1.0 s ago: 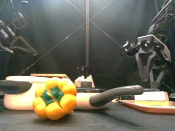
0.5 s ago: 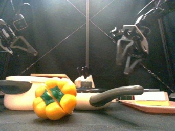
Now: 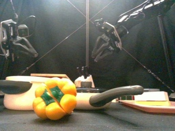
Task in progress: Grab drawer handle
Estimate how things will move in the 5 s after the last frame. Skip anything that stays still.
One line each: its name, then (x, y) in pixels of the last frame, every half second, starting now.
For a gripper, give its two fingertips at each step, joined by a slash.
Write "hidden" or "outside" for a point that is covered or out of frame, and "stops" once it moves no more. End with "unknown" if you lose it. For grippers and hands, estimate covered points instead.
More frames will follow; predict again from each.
left gripper: (37, 56)/(14, 60) (40, 57)/(37, 65) (42, 62)/(38, 69) (43, 67)/(39, 74) (44, 72)/(38, 77) (45, 76)/(37, 79) (47, 78)/(36, 80) (49, 78)/(39, 80) (50, 80)/(40, 83) (51, 80)/(43, 83) (49, 80)/(45, 82)
right gripper: (93, 57)/(96, 61) (79, 64)/(81, 65) (67, 65)/(69, 64) (62, 67)/(64, 66) (59, 70)/(62, 69) (58, 74)/(61, 73) (57, 76)/(60, 75) stops

